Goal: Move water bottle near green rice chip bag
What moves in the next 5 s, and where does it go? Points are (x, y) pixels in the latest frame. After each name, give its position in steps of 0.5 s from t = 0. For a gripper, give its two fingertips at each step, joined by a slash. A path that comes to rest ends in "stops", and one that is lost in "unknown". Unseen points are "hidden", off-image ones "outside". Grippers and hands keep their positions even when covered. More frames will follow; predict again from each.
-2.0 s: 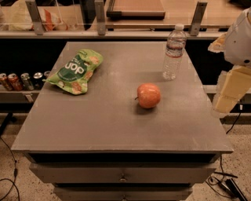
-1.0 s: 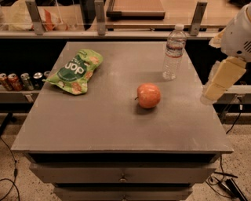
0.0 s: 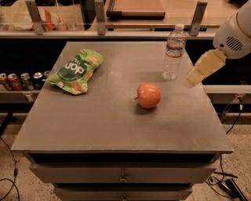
robot gripper: (187, 85)/(197, 63) (181, 82)/(193, 61) (172, 75)/(185, 56) (164, 67)/(177, 50) (161, 63)/(174, 47) (160, 59)/(172, 43) (160, 57)/(172, 42) (160, 58)/(172, 43) (158, 57)/(170, 43) (158, 56)/(170, 42) (160, 55)/(169, 42)

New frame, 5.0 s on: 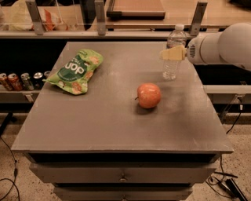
clear water bottle: (174, 53) (177, 52) (177, 51) (177, 49) (178, 46) (179, 43) (180, 40) (161, 39) (151, 38) (142, 39) (125, 37)
robot gripper: (160, 55)/(169, 42) (166, 54)/(170, 47) (167, 53)/(171, 47) (168, 52)/(172, 45) (169, 49)/(172, 43) (169, 47)/(173, 40) (170, 44)/(174, 37) (152, 46)/(156, 39) (142, 47)/(147, 39) (134, 48)/(139, 39) (118, 46)/(124, 38)

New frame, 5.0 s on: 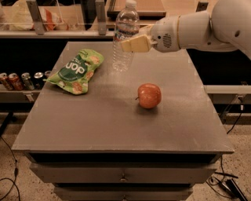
clear water bottle: (125, 37) (115, 41) (104, 46) (100, 54) (96, 59) (93, 63) (91, 65) (88, 68) (86, 69) (85, 70) (85, 71)
robot gripper: (118, 46)/(124, 38) (108, 51)/(113, 43) (98, 57)/(103, 47) (93, 64)/(99, 54) (90, 69)/(96, 60) (87, 73)/(93, 63) (85, 75)/(91, 65) (82, 77)/(88, 68) (80, 79)/(86, 69) (80, 86)/(87, 61) (85, 90)/(94, 52)

